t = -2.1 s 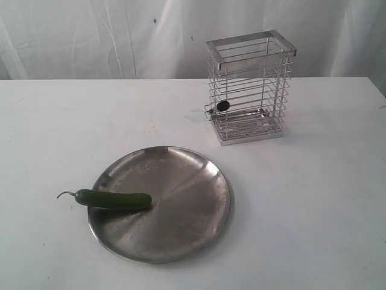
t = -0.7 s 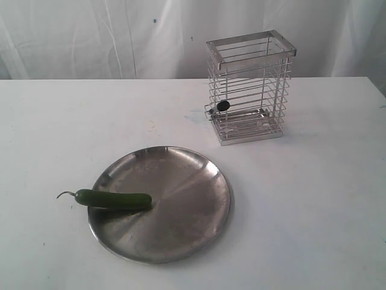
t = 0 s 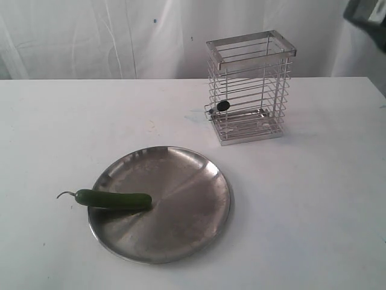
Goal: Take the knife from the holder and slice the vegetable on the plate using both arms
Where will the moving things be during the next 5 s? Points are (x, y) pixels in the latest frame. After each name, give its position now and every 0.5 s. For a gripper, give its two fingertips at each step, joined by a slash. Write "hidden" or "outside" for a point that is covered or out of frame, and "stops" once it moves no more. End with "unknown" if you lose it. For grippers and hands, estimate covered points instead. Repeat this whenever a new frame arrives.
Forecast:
black knife: (219, 108) (219, 108) (219, 108) (219, 108) (219, 108) (212, 109) (206, 95) (227, 94) (263, 121) (291, 147) (282, 159)
metal wire holder: (249, 88) (249, 88) (249, 88) (249, 88) (249, 88) (228, 83) (213, 84) stops
robot's right gripper: (358, 8)/(358, 8) (315, 147)/(321, 150) (236, 87)/(256, 115) (210, 104)/(228, 126) (206, 100)/(221, 117) (207, 112)/(216, 116) (206, 88)/(215, 87) (236, 59)/(247, 56) (345, 110)/(357, 105) (358, 136)/(369, 130) (349, 152)/(358, 144)

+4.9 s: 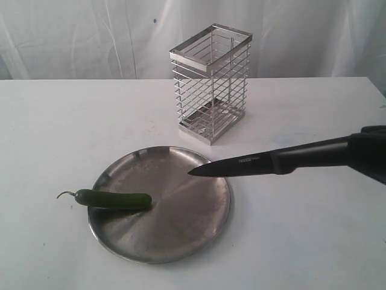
black knife: (283, 161) (274, 153) (274, 139) (265, 127) (242, 110) (221, 98) (213, 105) (205, 112) (205, 118) (205, 133) (205, 135)
robot's left gripper: outside outside outside (92, 180)/(93, 181) (158, 155)/(160, 156) (185, 152)/(187, 153) (191, 121)/(193, 122) (188, 131)/(190, 133) (155, 153)/(164, 174) (97, 185)/(104, 213) (103, 191)/(108, 218)
robot's right gripper: (353, 152)/(362, 144) (348, 147)/(357, 137) (350, 135)/(360, 125) (344, 117)/(354, 110) (272, 85)/(284, 83) (246, 88)/(258, 86) (221, 164)/(232, 158) (217, 173)/(228, 168) (224, 167)/(235, 164) (223, 186)/(234, 183) (223, 190)/(234, 186)

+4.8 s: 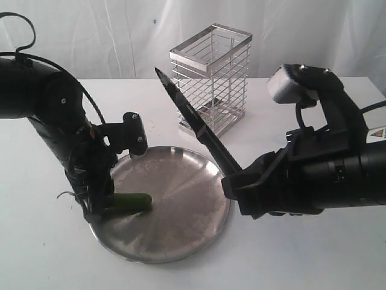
black knife: (205, 134) (205, 136) (213, 141) (219, 178) (214, 198) (202, 209) (197, 215) (197, 216) (197, 217) stops
green cucumber: (112, 200) (112, 204) (116, 189) (131, 212) (137, 221) (136, 220) (135, 220) (135, 220) (135, 220) (135, 220) (137, 212)
small cucumber end piece: (149, 201) (148, 198) (152, 175) (165, 193) (170, 200) (168, 198) (168, 198) (168, 198) (168, 198) (168, 198) (171, 200)
robot's left gripper: (104, 181)/(111, 207) (106, 196)/(109, 216) (110, 187)/(119, 203) (123, 214)/(139, 226) (117, 189)/(139, 207) (119, 180)/(142, 196) (122, 174)/(146, 190) (128, 169)/(149, 182) (144, 167)/(149, 169) (169, 178)/(171, 179) (169, 190)/(170, 191)
robot's right gripper: (223, 189)/(234, 185) (223, 191)/(234, 187) (235, 195)/(246, 190) (260, 232)/(270, 226) (229, 239)/(239, 232) (218, 251)/(227, 244) (216, 248)/(225, 242) (217, 255)/(226, 248) (217, 256)/(226, 249) (217, 257)/(226, 250) (218, 259)/(228, 253)

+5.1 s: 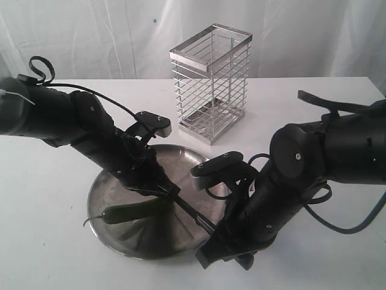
black knife: (200, 219) (196, 219) (193, 219) (189, 219) (190, 218) (189, 214) (186, 219) (187, 219) (189, 220) (191, 221) (192, 222)
green cucumber: (137, 211) (134, 219) stops
robot's left gripper: (168, 195)/(170, 196) (168, 187)/(170, 188) (161, 186)/(162, 187) (161, 182)/(163, 183) (161, 183)/(163, 184) (161, 183)/(163, 184) (161, 184)/(163, 185) (161, 186)/(162, 187) (162, 179)/(164, 180) (161, 198)/(163, 199) (163, 181)/(165, 182)
robot's right gripper: (219, 260)/(228, 253) (217, 261)/(226, 255) (212, 262)/(222, 256) (206, 264)/(216, 257) (210, 258)/(220, 252) (208, 254)/(218, 248) (205, 263)/(215, 256) (206, 259)/(216, 252) (207, 259)/(217, 253) (209, 262)/(219, 256) (210, 263)/(220, 257)

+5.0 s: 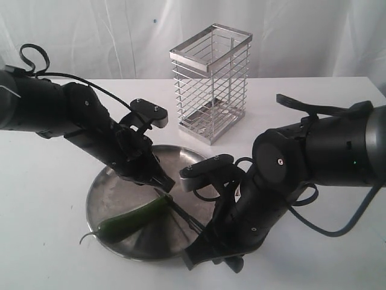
black knife: (192, 222) (198, 229) (202, 233) (203, 231) (203, 235) (211, 243) (211, 225) (207, 213) (207, 211) (212, 215) (203, 215)
green cucumber: (133, 219) (135, 216) (138, 214) (142, 211) (144, 205) (141, 203) (140, 204) (139, 207) (134, 210) (133, 217) (133, 217)
small cucumber end piece: (169, 199) (175, 204) (179, 207) (183, 204) (183, 204) (185, 205) (197, 203) stops
robot's left gripper: (163, 181)/(165, 182) (160, 196)/(162, 196) (158, 177)/(160, 178) (145, 192)/(155, 200) (143, 194)/(156, 205) (142, 198)/(157, 209) (143, 198)/(157, 208) (125, 190)/(140, 217) (123, 207)/(136, 220) (116, 216)/(139, 235) (114, 185)/(138, 205)
robot's right gripper: (210, 263)/(220, 257) (215, 273)/(225, 266) (230, 268)/(240, 261) (224, 270)/(235, 264) (216, 280)/(227, 275) outside (229, 277)/(240, 271) (221, 262)/(232, 256) (219, 259)/(230, 254) (236, 259)/(246, 251) (221, 262)/(230, 252)

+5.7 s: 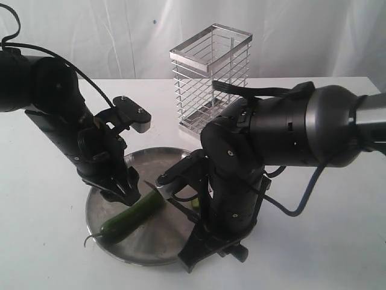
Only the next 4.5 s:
black knife: (191, 216) (191, 217) (191, 218) (192, 218) (194, 219) (195, 222) (196, 224) (197, 225) (183, 218) (182, 216)
green cucumber: (132, 217) (132, 217) (132, 217) (132, 216) (134, 211) (134, 218) (134, 215) (134, 219) (123, 213) (121, 213)
robot's left gripper: (115, 183)/(139, 203) (118, 178)/(142, 195) (140, 170)/(141, 171) (147, 177)/(149, 177) (152, 186)/(154, 186) (153, 173)/(155, 174) (152, 193)/(154, 193) (153, 174)/(155, 174) (153, 175)/(154, 176) (125, 184)/(132, 192)
robot's right gripper: (218, 255)/(226, 245) (219, 258)/(227, 249) (219, 259)/(228, 249) (219, 259)/(228, 249) (221, 260)/(229, 251) (222, 261)/(231, 252) (225, 267)/(233, 257) (224, 267)/(233, 258) (208, 257)/(216, 248) (207, 255)/(215, 246)

